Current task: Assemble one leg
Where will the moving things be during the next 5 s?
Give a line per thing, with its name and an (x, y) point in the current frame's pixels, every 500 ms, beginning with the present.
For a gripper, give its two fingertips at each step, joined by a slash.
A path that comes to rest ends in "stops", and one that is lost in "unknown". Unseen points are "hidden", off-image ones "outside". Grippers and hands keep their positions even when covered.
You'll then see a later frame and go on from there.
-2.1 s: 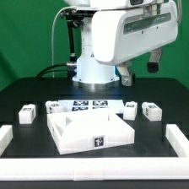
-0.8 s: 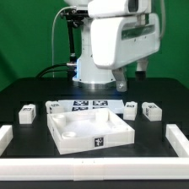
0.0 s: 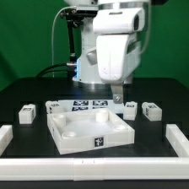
white square tabletop: (88, 129) (88, 129) (88, 129) (88, 129) (88, 129) (88, 129) (88, 129) (88, 130) (87, 131) (89, 132) (91, 133)
gripper: (121, 100)/(130, 91) (110, 106)/(103, 97) (108, 106)/(101, 97) (92, 112)/(85, 100) (91, 115)/(84, 103) (85, 122)/(79, 109) (84, 121)/(80, 110) (82, 116)/(81, 115) (82, 116)/(81, 115) (85, 117)/(85, 115) (97, 119)/(97, 118)

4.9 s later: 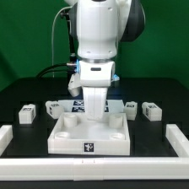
white square tabletop: (91, 133) (91, 134) (112, 140) (124, 142) (137, 144) stops
gripper: (97, 119)/(97, 117) (97, 119)/(97, 118) (115, 124)/(114, 123) (134, 128)/(133, 127) (134, 130)/(133, 125) (135, 135)/(132, 121) (135, 135)/(132, 121) (129, 118)/(128, 107) (125, 117)/(131, 106) (120, 114)/(140, 107) (133, 111)/(158, 108)

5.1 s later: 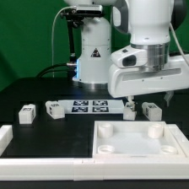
white table leg with tags: (152, 111) (152, 111) (152, 111) (152, 111) (152, 111) (152, 111) (151, 110) (151, 103) (149, 88) (149, 88) (153, 82)
gripper: (137, 111)/(162, 107) (143, 109)/(166, 104) (143, 107)/(167, 102) (144, 107)/(167, 102) (142, 110)/(164, 106) (141, 110)/(164, 106) (147, 111)/(157, 109) (147, 106)/(157, 104) (144, 82)/(155, 80) (145, 87)/(156, 85) (148, 78)/(160, 77)

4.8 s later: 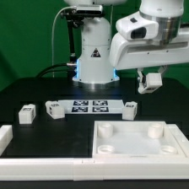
white square tabletop: (137, 144) (137, 144) (137, 144) (137, 144) (137, 144) (137, 144) (137, 144) (136, 144) (130, 143) (126, 142) (126, 142)
white table leg with tags: (151, 83) (157, 81) (166, 91) (173, 100) (176, 107) (174, 115) (174, 120) (174, 126) (167, 129) (160, 129) (159, 129)
gripper: (145, 81)/(156, 80) (149, 78)/(161, 77) (161, 90)/(172, 88) (165, 96)/(177, 94) (169, 107)/(181, 104) (163, 114)/(176, 112) (164, 116)/(176, 114) (167, 124)/(179, 122) (157, 127)/(169, 125) (153, 127)/(166, 125) (145, 128)/(173, 124)

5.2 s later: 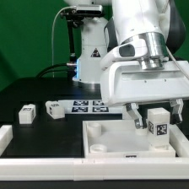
white square tabletop: (126, 142) (126, 142) (126, 142) (126, 142) (126, 142) (129, 143) (136, 141) (138, 142) stops
white table leg with tags: (159, 129) (159, 129) (159, 129) (159, 129) (162, 129) (163, 128) (165, 129) (168, 130) (171, 130) stops
gripper: (145, 128)/(174, 124) (142, 126)/(171, 123) (148, 122)/(179, 115) (146, 125)/(177, 118) (151, 124)/(173, 119) (155, 123)/(169, 120) (159, 123)/(174, 124) (166, 123)/(177, 126) (165, 121)/(183, 126) (155, 126)/outside (157, 129)/(187, 121)

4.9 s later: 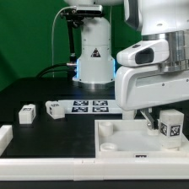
gripper: (157, 129)/(187, 121) (165, 127)/(179, 124) (163, 127)/(179, 125) (163, 126)/(178, 127) (167, 125)/(181, 128) (162, 124)/outside (158, 127)/outside (156, 129)/(184, 121) (164, 126)/(178, 124) (162, 125)/(179, 126) (165, 124)/(178, 126)

